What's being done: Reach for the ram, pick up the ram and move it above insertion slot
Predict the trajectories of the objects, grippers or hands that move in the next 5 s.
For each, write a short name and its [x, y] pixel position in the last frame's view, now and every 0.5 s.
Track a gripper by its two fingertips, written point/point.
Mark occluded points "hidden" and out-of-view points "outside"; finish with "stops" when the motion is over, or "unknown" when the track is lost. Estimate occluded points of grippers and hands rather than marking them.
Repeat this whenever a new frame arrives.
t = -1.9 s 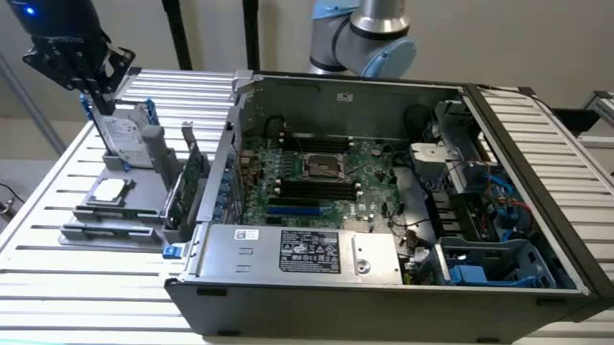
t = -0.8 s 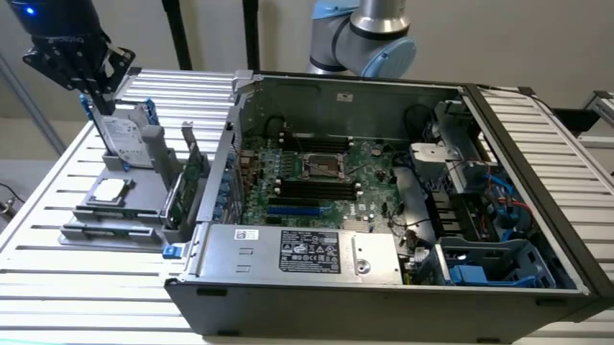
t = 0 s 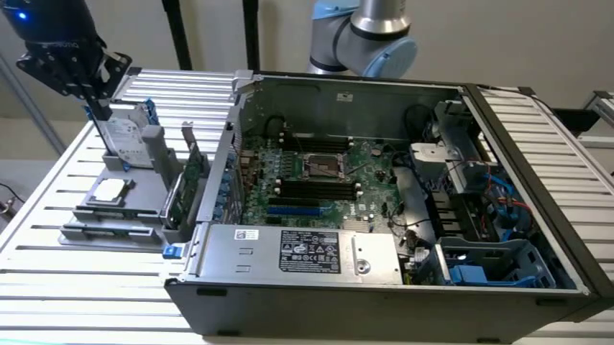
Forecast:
gripper: [93, 115]/[92, 115] [89, 126]/[89, 126] [85, 138]/[85, 138] [81, 152]/[81, 152] [80, 157]/[80, 157] stops

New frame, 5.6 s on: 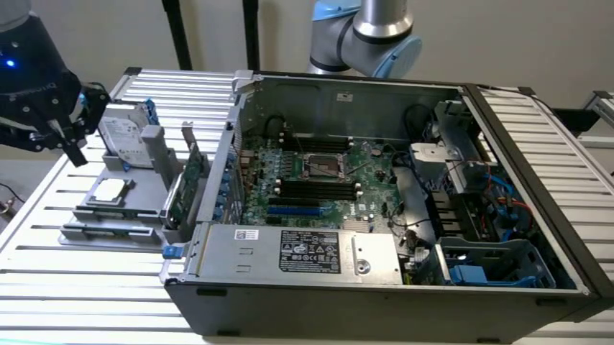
gripper: [78, 163]/[77, 163] [78, 163]/[77, 164] [77, 165]/[77, 165] [77, 166]/[77, 166] [77, 167]/[76, 167] [76, 168]/[76, 168] [77, 169]/[76, 169] [77, 170]/[77, 171] [77, 171]/[77, 172] [77, 171]/[77, 172] [81, 166]/[74, 178]

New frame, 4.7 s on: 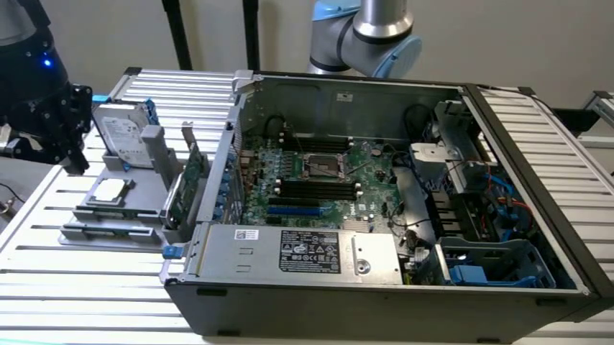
gripper: [77, 171]/[76, 173] [81, 167]/[74, 180] [85, 170]/[76, 185] [87, 174]/[79, 190] [90, 179]/[82, 194] [92, 183]/[84, 199] [95, 187]/[87, 203] [97, 191]/[89, 207] [99, 195]/[92, 211] [101, 199]/[94, 215] [102, 203]/[95, 218]

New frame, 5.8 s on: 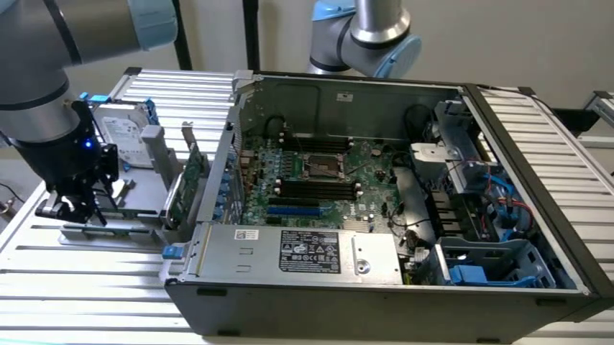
gripper: [104, 209]/[97, 224] [105, 213]/[98, 228] [106, 216]/[100, 231] [108, 219]/[102, 234] [109, 222]/[103, 237] [109, 223]/[104, 238] [109, 223]/[104, 238] [109, 224]/[105, 237] [108, 230]/[107, 233] stops

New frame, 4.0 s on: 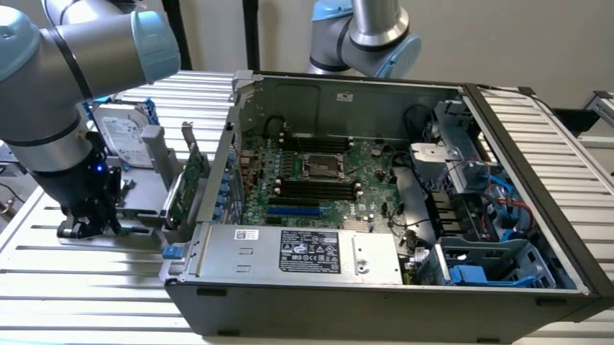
green RAM module: [108, 232] [108, 232] [108, 232] [108, 231] [108, 230] [107, 228] [104, 224] [100, 219] [95, 212] [93, 204] [95, 194]
gripper: [108, 230]/[107, 233] [107, 230]/[107, 232] [107, 230]/[107, 232] [108, 230]/[107, 232] [107, 230]/[106, 231] [106, 228]/[105, 230] [104, 225]/[103, 227] [101, 221]/[100, 223] [96, 214]/[96, 215] [94, 204]/[94, 206] [98, 194]/[97, 196]

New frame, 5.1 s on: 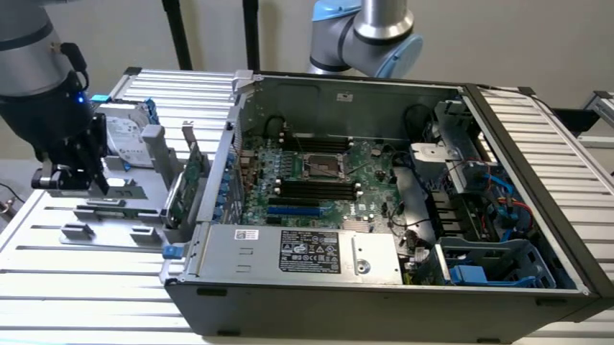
green RAM module: [96, 192] [99, 180] [106, 171] [118, 163] [130, 156] [142, 149] [154, 142] [174, 142] [193, 142] [213, 142] [228, 142]
gripper: [99, 192]/[98, 194] [104, 180]/[104, 182] [111, 167]/[111, 169] [119, 154]/[119, 156] [132, 143]/[131, 145] [149, 138]/[149, 140] [169, 136]/[169, 137] [188, 134]/[188, 136] [207, 133]/[207, 135] [225, 132]/[226, 134] [244, 131]/[244, 133]

